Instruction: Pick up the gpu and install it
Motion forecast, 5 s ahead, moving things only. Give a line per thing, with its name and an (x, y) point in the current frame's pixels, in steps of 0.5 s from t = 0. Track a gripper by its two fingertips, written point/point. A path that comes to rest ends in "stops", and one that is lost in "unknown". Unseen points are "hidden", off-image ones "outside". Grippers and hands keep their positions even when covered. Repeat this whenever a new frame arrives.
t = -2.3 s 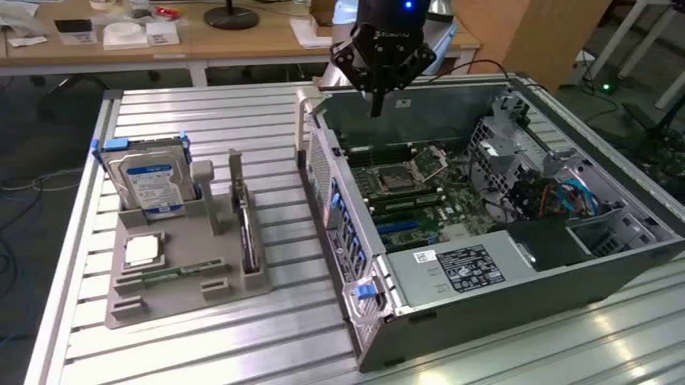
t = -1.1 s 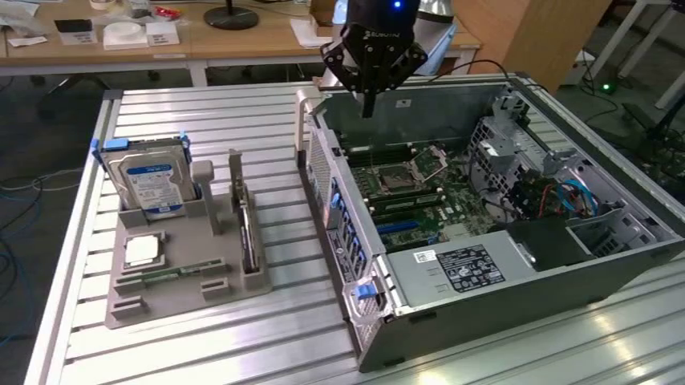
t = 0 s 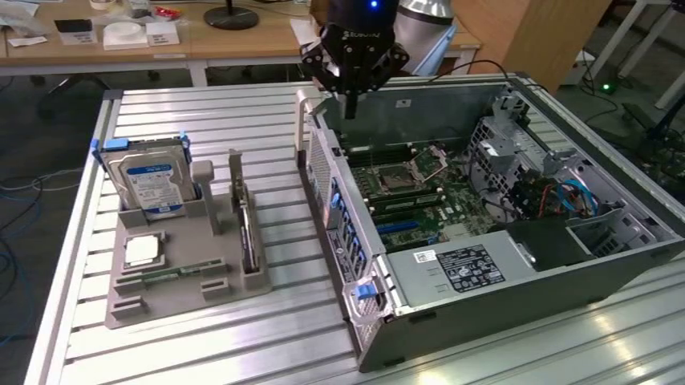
gripper: (348, 117)/(347, 117) (338, 117)/(338, 118) (329, 118)/(329, 118) (320, 119)/(320, 119) (309, 120)/(309, 120) (297, 121)/(296, 121) (284, 122)/(284, 122) (273, 123)/(272, 123) (260, 124)/(259, 124) (248, 125)/(247, 125) (235, 126)/(235, 126)

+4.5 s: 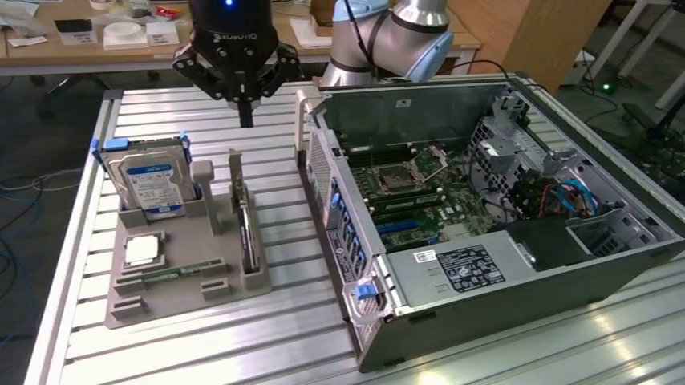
gripper: (248, 125)/(247, 125) (235, 126)/(235, 126) (227, 127)/(226, 127) (227, 127)/(226, 127) (227, 127)/(226, 127) (227, 127)/(226, 127) (230, 127)/(223, 127) (238, 126)/(215, 128) (245, 125)/(207, 127) (249, 127)/(202, 130) (249, 133)/(202, 137)

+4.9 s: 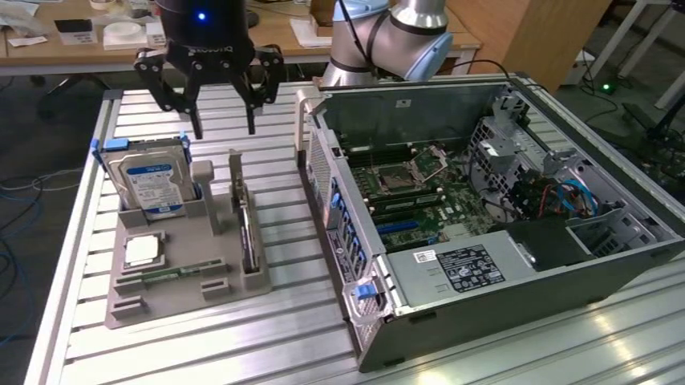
gripper: (249, 132)/(202, 136) (250, 139)/(202, 143) (251, 145)/(203, 149) (251, 150)/(204, 155) (252, 155)/(206, 161) (252, 160)/(207, 167) (253, 166)/(208, 172) (253, 172)/(209, 178) (254, 177)/(210, 184) (254, 182)/(211, 188) (255, 186)/(212, 193)

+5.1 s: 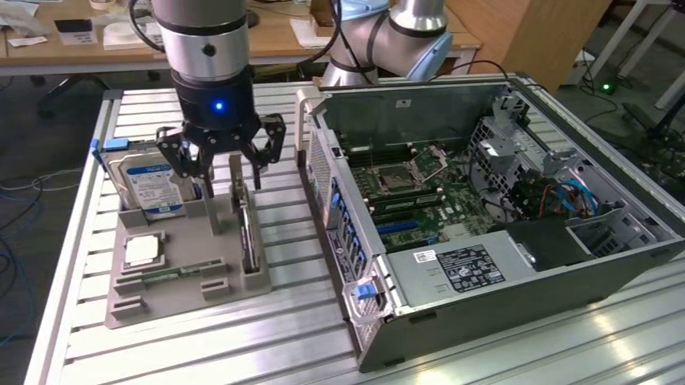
gripper: (255, 187)/(212, 194) (255, 192)/(213, 199) (256, 196)/(215, 203) (256, 201)/(215, 207) (256, 205)/(217, 212) (257, 209)/(217, 216) (257, 213)/(218, 220) (258, 218)/(219, 224) (258, 222)/(220, 228) (259, 226)/(221, 232) (259, 229)/(222, 235)

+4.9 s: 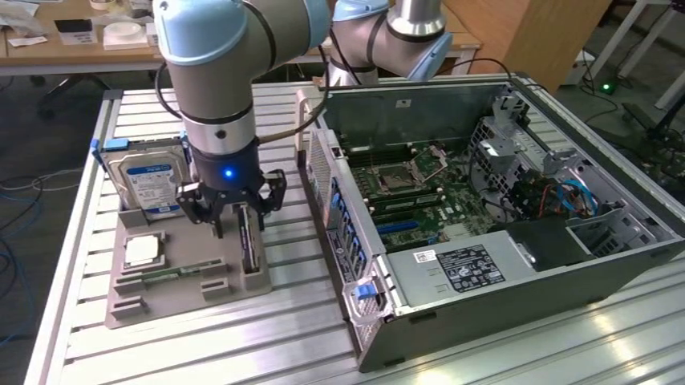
gripper: (259, 229)/(222, 235) (259, 230)/(222, 236) (259, 232)/(222, 238) (259, 233)/(222, 239) (257, 234)/(227, 240) (257, 235)/(230, 240) (258, 235)/(232, 240) (257, 236)/(235, 239) stops

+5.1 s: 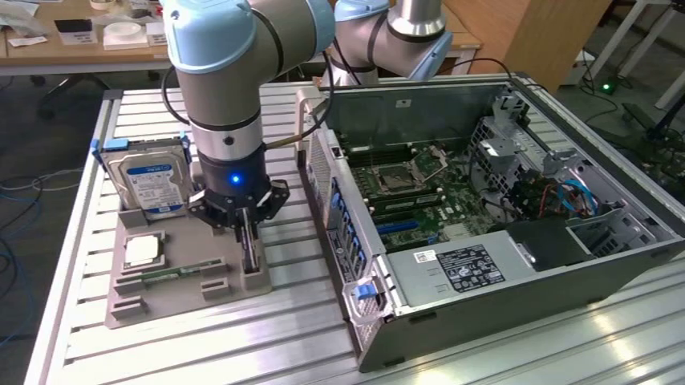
graphics card: (245, 220) (245, 220) (245, 220) (244, 216) (243, 210) (241, 200) (239, 188) (238, 176) (236, 164) (234, 152) (232, 137)
gripper: (252, 237)/(240, 239) (252, 237)/(240, 239) (252, 237)/(240, 239) (252, 232)/(239, 235) (251, 224)/(238, 226) (250, 214)/(236, 216) (248, 203)/(235, 205) (247, 192)/(233, 194) (246, 180)/(231, 182) (244, 168)/(229, 170) (243, 154)/(227, 156)

